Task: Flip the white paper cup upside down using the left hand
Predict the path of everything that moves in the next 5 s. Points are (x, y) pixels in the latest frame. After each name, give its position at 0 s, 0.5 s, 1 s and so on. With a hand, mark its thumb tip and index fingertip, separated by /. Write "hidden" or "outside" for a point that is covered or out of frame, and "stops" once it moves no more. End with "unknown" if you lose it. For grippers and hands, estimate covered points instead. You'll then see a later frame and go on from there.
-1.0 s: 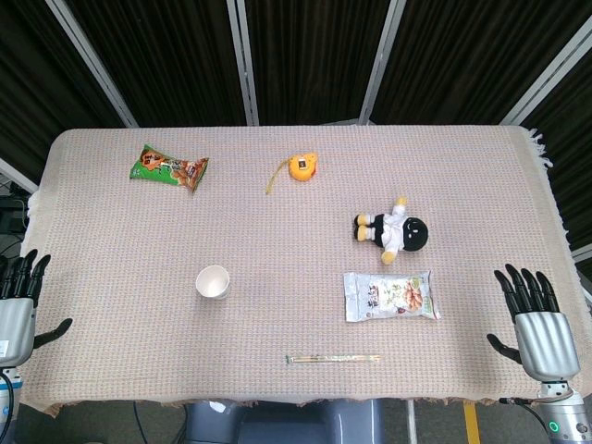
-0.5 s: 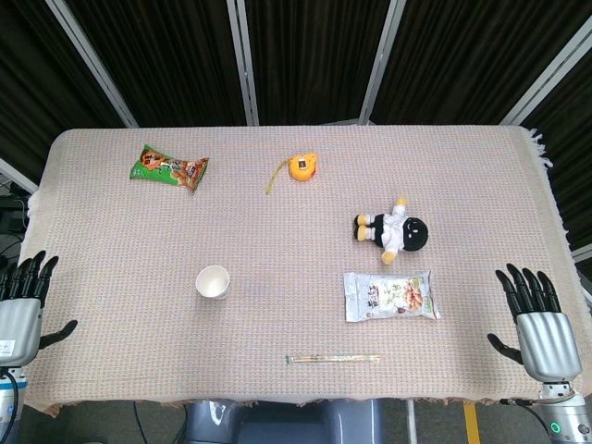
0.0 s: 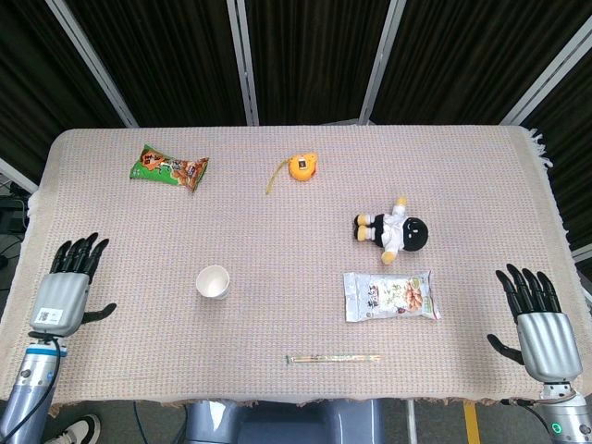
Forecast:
white paper cup: (214, 282) (214, 282) (214, 282) (219, 282) (219, 277) (190, 280) (183, 280) (183, 280) (191, 282) (220, 279) (220, 284)
left robot hand: (114, 305)/(106, 241) (169, 302)/(173, 248) (203, 300)/(211, 256) (215, 295)/(221, 263) (218, 289)/(218, 262) (184, 295)/(186, 259) (177, 296)/(181, 252) (188, 295)/(194, 257) (201, 295)/(204, 268) (232, 291)/(231, 265) (232, 295)/(230, 270)

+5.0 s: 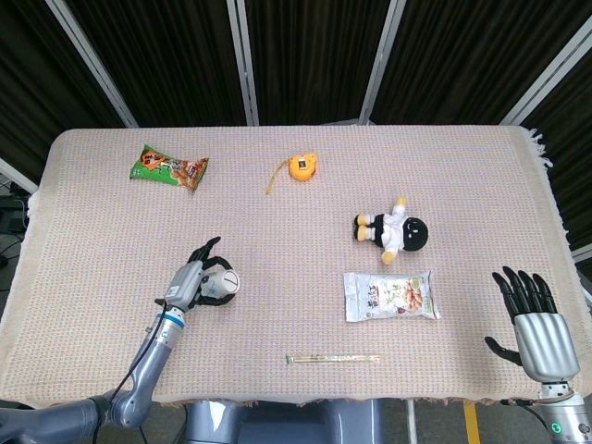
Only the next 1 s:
white paper cup: (220, 284) (202, 287) (195, 289)
left robot hand: (232, 295)/(230, 270) (206, 300)/(199, 254) (173, 297)/(161, 240)

